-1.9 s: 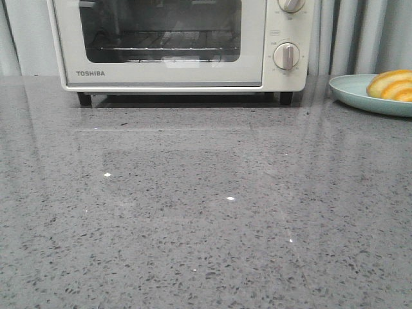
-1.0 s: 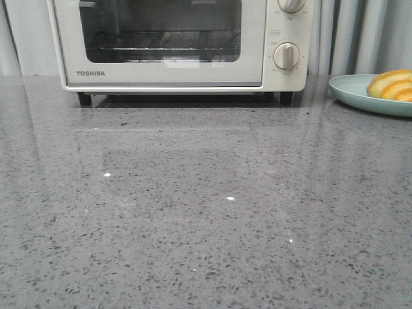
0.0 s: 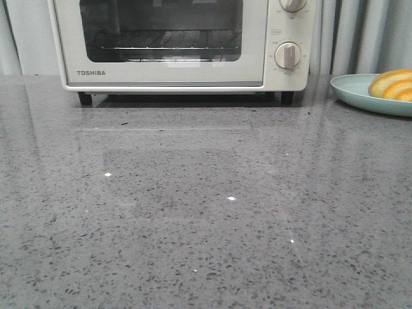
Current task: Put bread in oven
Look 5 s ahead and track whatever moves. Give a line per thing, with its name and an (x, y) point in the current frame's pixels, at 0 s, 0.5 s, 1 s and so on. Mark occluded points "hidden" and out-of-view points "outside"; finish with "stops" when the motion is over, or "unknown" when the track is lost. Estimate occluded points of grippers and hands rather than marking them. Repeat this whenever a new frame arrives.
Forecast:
toaster oven door: (161, 41) (161, 41) (161, 41) (161, 41) (161, 42) (158, 49) (155, 60) (153, 83) (153, 108) stops

